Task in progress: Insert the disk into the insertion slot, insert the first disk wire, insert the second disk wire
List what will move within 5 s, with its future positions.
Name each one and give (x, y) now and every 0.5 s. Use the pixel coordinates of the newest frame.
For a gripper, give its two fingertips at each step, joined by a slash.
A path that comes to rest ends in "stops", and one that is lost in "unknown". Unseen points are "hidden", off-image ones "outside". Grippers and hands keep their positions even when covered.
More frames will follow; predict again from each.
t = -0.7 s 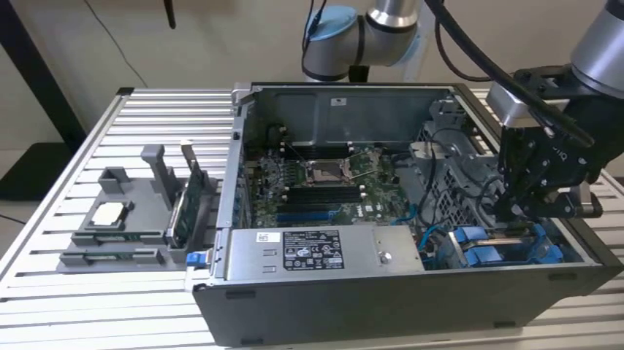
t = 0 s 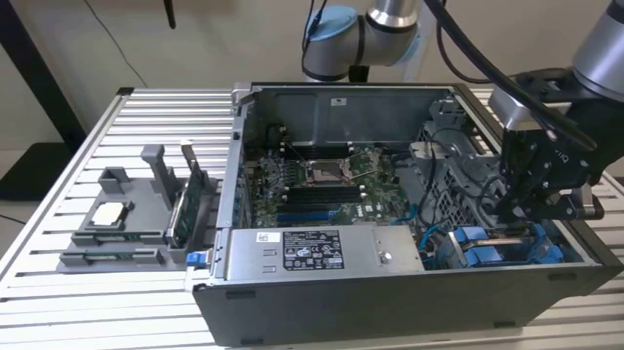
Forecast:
gripper: (503, 214)/(506, 218) (505, 215)/(507, 219) (504, 217)/(507, 221) (503, 218)/(506, 222) (504, 219)/(506, 223) (504, 220)/(506, 224) (503, 221)/(505, 224) (502, 222)/(505, 225) (501, 223)/(504, 227) (500, 221)/(505, 230) (499, 217)/(508, 231)

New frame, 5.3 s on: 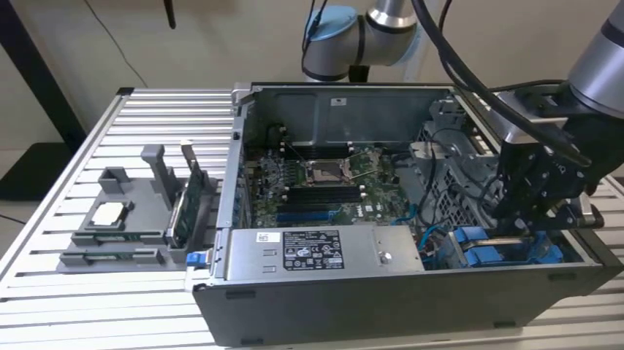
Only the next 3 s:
gripper: (500, 216)/(508, 229) (502, 213)/(511, 227) (505, 210)/(513, 223) (507, 206)/(516, 220) (510, 202)/(519, 216) (512, 199)/(521, 213) (514, 197)/(523, 211)

